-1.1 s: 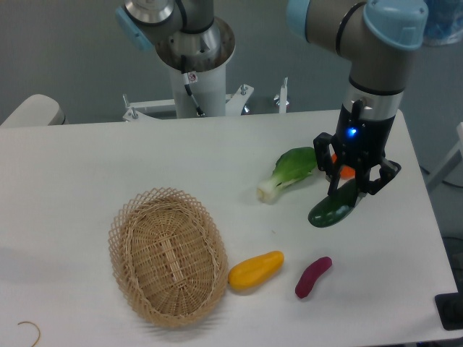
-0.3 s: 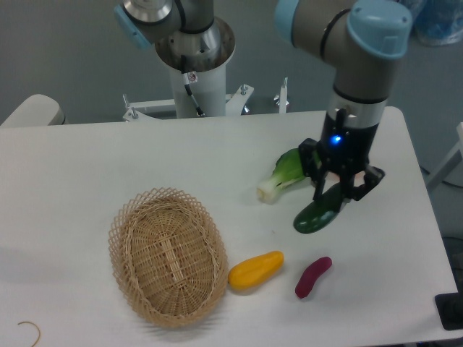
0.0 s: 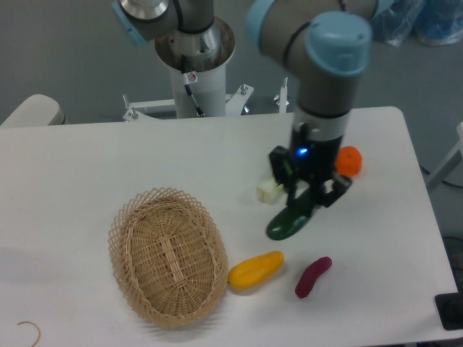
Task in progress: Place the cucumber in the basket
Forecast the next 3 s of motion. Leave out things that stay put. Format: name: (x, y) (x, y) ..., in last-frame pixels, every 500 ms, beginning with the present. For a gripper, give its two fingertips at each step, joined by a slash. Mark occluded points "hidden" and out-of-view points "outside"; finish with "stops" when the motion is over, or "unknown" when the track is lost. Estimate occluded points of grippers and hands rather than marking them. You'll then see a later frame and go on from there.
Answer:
dark green cucumber: (292, 215) (223, 224) (179, 240) (169, 252) (166, 258) (168, 264) (169, 265)
gripper: (308, 211)/(302, 208) (231, 218)/(224, 216) (184, 237)/(178, 236) (176, 249)/(168, 249) (186, 252)/(150, 249) (194, 263)/(149, 259) (292, 241)/(245, 229)

